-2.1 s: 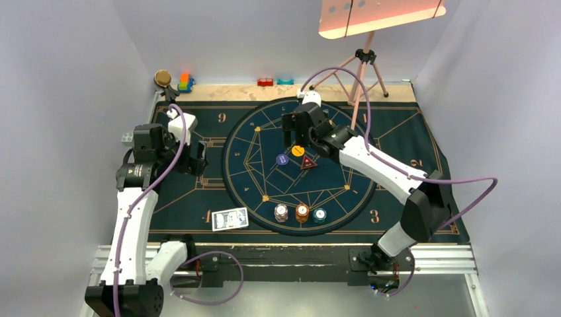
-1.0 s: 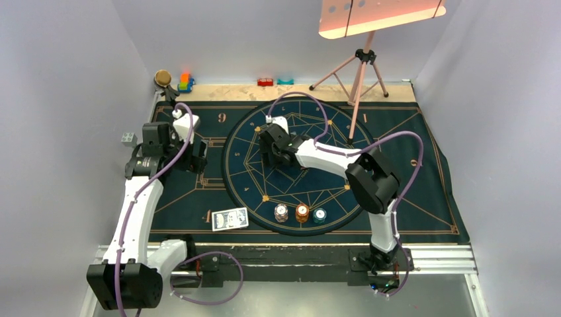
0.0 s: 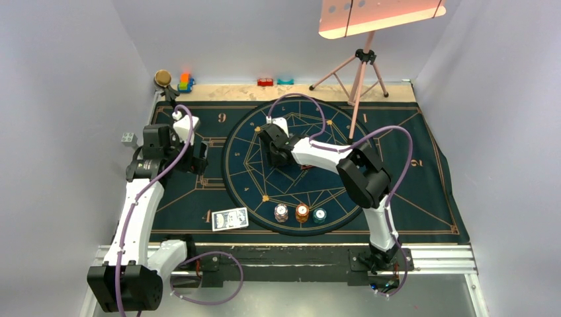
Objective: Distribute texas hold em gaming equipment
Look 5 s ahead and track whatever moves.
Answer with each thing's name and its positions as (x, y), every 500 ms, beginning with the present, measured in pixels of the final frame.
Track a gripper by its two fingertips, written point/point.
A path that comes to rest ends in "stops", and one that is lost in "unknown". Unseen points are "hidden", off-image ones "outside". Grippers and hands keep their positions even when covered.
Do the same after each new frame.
right gripper: (273, 166)/(285, 165) (254, 172)/(265, 170) (241, 168)/(258, 166) (261, 165)/(279, 164) (269, 168)/(284, 166) (270, 168)/(282, 166) (240, 171)/(252, 169) (229, 173)/(243, 171) (255, 168)/(271, 166) (284, 161)/(300, 160) (288, 151)/(300, 150)

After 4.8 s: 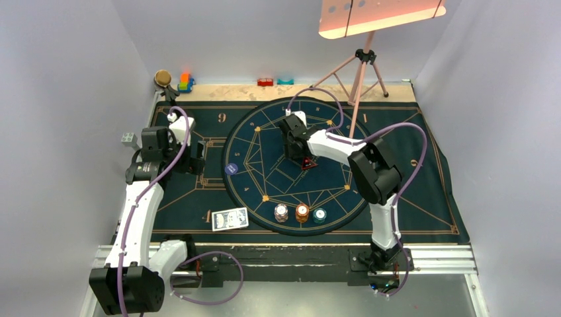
yellow round blind button: hidden hidden (297, 141) hidden hidden hidden (288, 129) stops
red triangular marker: (308, 163) (308, 163) (308, 163) (308, 163) (308, 163) (308, 163) (308, 163) (324, 173) (344, 180) (353, 183) (353, 183)
right gripper: (289, 158)/(301, 158) (288, 141)/(299, 140) (286, 132)/(301, 132) (288, 148)/(303, 147) (287, 146)/(299, 145) (287, 144)/(302, 143) (295, 162)/(308, 161) (317, 172)/(329, 172) (333, 172)/(350, 174) (334, 164)/(351, 166) (312, 173)/(328, 172)

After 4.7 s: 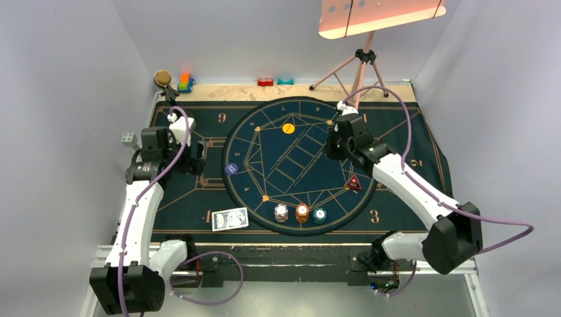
small stack of white-pink poker chips: (280, 210) (280, 210) (280, 210) (280, 210) hidden hidden hidden hidden (239, 180) stops
right gripper: (328, 157)/(344, 158) (297, 188)/(313, 185) (271, 214)/(289, 208) (273, 219)/(289, 212) (279, 219)/(289, 213) (271, 210)/(282, 204) (249, 189)/(260, 183) (240, 187)/(251, 182) (235, 186)/(250, 181) (260, 202)/(275, 194) (272, 216)/(289, 207)

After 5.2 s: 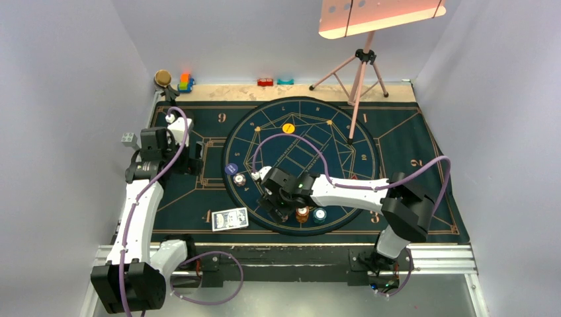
small stack of white-pink poker chips: (281, 212) hidden hidden hidden hidden (306, 133) stops
right gripper: (275, 218)/(291, 210) (278, 219)/(290, 212) (280, 219)/(290, 213) (283, 190)/(293, 185) (290, 131)/(301, 130) (299, 135)/(311, 133) (295, 134)/(313, 132) (272, 185)/(290, 177) (274, 216)/(291, 207) (273, 223)/(290, 213) (277, 221)/(290, 213)

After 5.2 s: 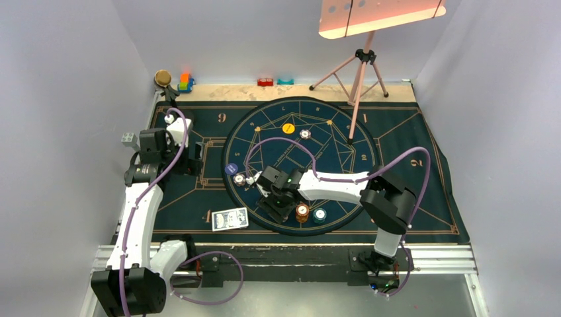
small stack of orange poker chips: (302, 211) (302, 211) (302, 211) (302, 211) (302, 211) (302, 211) (302, 211) (302, 211) (302, 211) (302, 210) (298, 201)
right gripper: (279, 221)/(289, 214) (279, 220)/(289, 213) (279, 220)/(289, 213) (291, 196)/(302, 191) (331, 189)/(343, 190) (328, 190)/(350, 193) (309, 182)/(330, 182) (297, 201)/(316, 197) (294, 215)/(310, 208) (296, 214)/(308, 208) (293, 204)/(304, 199)

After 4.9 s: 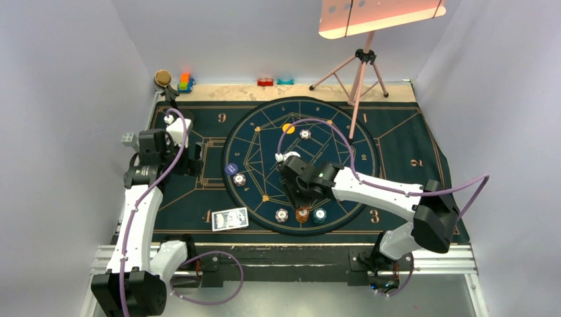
small stack of orange poker chips: (302, 203) (275, 182) (258, 169) (251, 164) stops
small stack of orange poker chips: (302, 213) (302, 213) (302, 213) (302, 213) (302, 213) (302, 213) (302, 213) (302, 213) (302, 213) (301, 199) (295, 151)
right gripper: (296, 207)/(308, 201) (269, 184)/(281, 179) (253, 170)/(264, 166) (243, 166)/(259, 161) (255, 178)/(274, 171) (280, 197)/(300, 190) (291, 211)/(309, 203) (294, 216)/(310, 208) (296, 216)/(309, 210) (295, 202)/(307, 197) (289, 153)/(302, 150)

